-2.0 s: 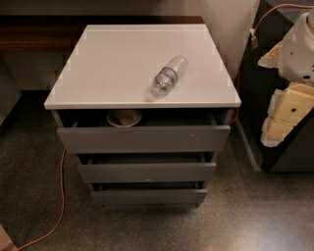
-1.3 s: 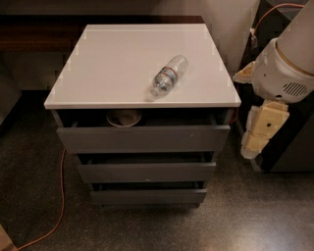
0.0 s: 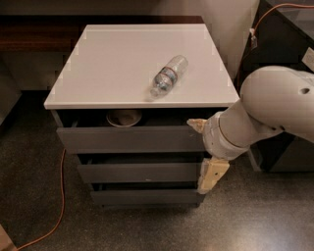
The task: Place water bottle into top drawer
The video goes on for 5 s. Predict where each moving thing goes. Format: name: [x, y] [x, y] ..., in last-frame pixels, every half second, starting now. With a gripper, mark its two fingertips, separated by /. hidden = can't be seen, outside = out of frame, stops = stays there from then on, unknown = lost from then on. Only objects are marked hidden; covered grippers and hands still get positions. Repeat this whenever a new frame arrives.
gray drawer: [143, 132] [143, 132] [143, 132] [143, 132] [143, 132] [143, 132] [143, 132] [143, 133] [143, 135] [143, 137] [143, 139]
white paper bowl: [124, 115] [124, 115] [124, 115] [124, 115] [124, 115] [124, 115] [124, 115] [124, 116] [123, 119] [123, 121] [123, 124]
robot gripper: [188, 122]/[202, 191] [184, 123]/[196, 191] [184, 125]/[195, 188] [186, 124]/[198, 182] [187, 122]/[199, 176] [186, 119]/[197, 170] [184, 117]/[194, 166] [180, 119]/[188, 160] [179, 128]/[181, 149] [179, 131]/[181, 150] [178, 135]/[180, 153]

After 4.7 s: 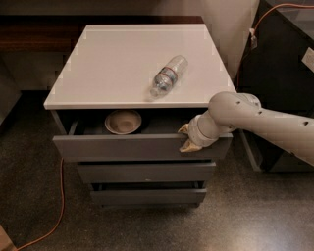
gray drawer: [143, 137] [143, 140] [143, 143] [142, 145] [142, 148] [142, 150] stops
white paper bowl: [123, 122] [123, 125] [122, 129] [122, 132] [122, 136] [121, 139] stops
robot gripper: [179, 131]/[181, 150] [178, 137]/[180, 155] [177, 141]/[179, 158] [176, 146]/[178, 161] [175, 150]/[177, 164] [175, 154]/[176, 169] [175, 156]/[176, 170] stops

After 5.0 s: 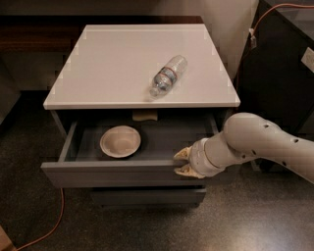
robot gripper: [174, 157]/[176, 171] [174, 158]/[175, 175] [173, 150]/[180, 196] [181, 133]/[187, 199] [187, 122]/[190, 184] [182, 129]/[183, 164] [180, 139]/[180, 145] [177, 141]/[177, 145] [175, 148]/[175, 151] [173, 153]/[174, 156] [172, 159]/[172, 163]

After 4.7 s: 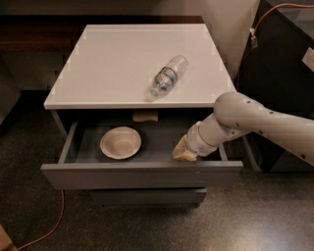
gray drawer: [142, 153] [142, 157] [142, 161] stops
white paper bowl: [121, 143] [120, 149] [119, 154] [119, 157] stops
yellow sponge: [145, 115] [145, 119] [145, 123] stops
robot gripper: [173, 153]/[174, 157] [171, 162]/[172, 166] [170, 168]/[171, 172] [169, 172]/[170, 176] [169, 166]/[170, 171] [170, 156]/[171, 160] [172, 138]/[173, 143] [174, 120]/[175, 126] [176, 93]/[185, 130] [177, 70]/[195, 136] [175, 67]/[195, 133]

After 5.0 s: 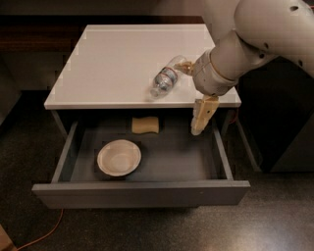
clear plastic water bottle: [169, 76] [169, 76] [169, 76] [169, 76] [169, 76] [169, 76] [169, 76] [169, 77] [167, 75] [166, 77] [164, 87]
robot gripper: [175, 67]/[195, 133] [173, 57]/[198, 117] [171, 48]/[201, 101] [167, 49]/[200, 98] [162, 51]/[199, 95] [159, 53]/[196, 92] [156, 59]/[190, 91] [163, 68]/[180, 86] [163, 67]/[175, 83] [162, 69]/[172, 86] [161, 79]/[170, 97]

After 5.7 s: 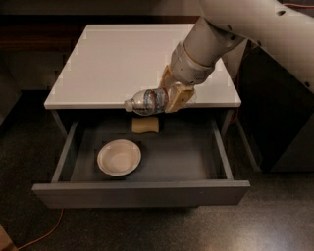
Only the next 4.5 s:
clear plastic water bottle: [162, 101] [163, 112] [163, 124] [165, 126] [168, 133] [172, 144] [176, 152] [178, 159] [180, 162] [184, 160]
robot gripper: [159, 92]/[167, 111] [161, 104]/[167, 123] [162, 116]/[167, 135] [164, 118]/[169, 138] [166, 125]/[172, 144] [171, 136]/[177, 155] [176, 145]/[180, 163] [178, 152]/[182, 169] [180, 155]/[183, 172] [181, 151]/[184, 177]

